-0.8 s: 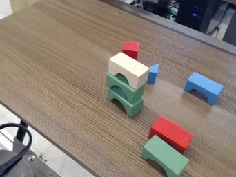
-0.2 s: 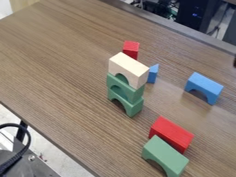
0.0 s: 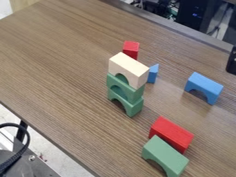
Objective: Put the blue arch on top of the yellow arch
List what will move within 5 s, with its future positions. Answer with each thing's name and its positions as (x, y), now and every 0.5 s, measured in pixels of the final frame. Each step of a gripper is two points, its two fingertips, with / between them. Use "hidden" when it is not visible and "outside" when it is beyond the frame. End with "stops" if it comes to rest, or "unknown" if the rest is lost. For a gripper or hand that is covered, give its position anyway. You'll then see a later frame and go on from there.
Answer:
blue arch block: (204, 88) (204, 88) (204, 88) (204, 88) (203, 90) (209, 67) (215, 44) (198, 38) (177, 35) (159, 34) (149, 40)
black robot gripper: (232, 73)/(235, 61) (225, 84)/(231, 70) (217, 92)/(224, 78) (209, 94)/(216, 80) (202, 102)/(206, 90) (207, 81)/(211, 68) (212, 59)/(216, 47) (194, 53)/(201, 40) (173, 50)/(181, 38) (154, 48)/(164, 37) (144, 53)/(155, 42)

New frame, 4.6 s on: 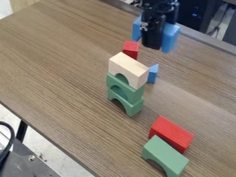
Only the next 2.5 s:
blue arch block: (156, 34) (147, 41) (138, 48) (132, 53) stops
black robot gripper: (151, 47)/(161, 36) (142, 54)/(153, 43) (133, 61)/(145, 50) (127, 65)/(140, 53) (126, 65)/(143, 51) (125, 68)/(146, 48)

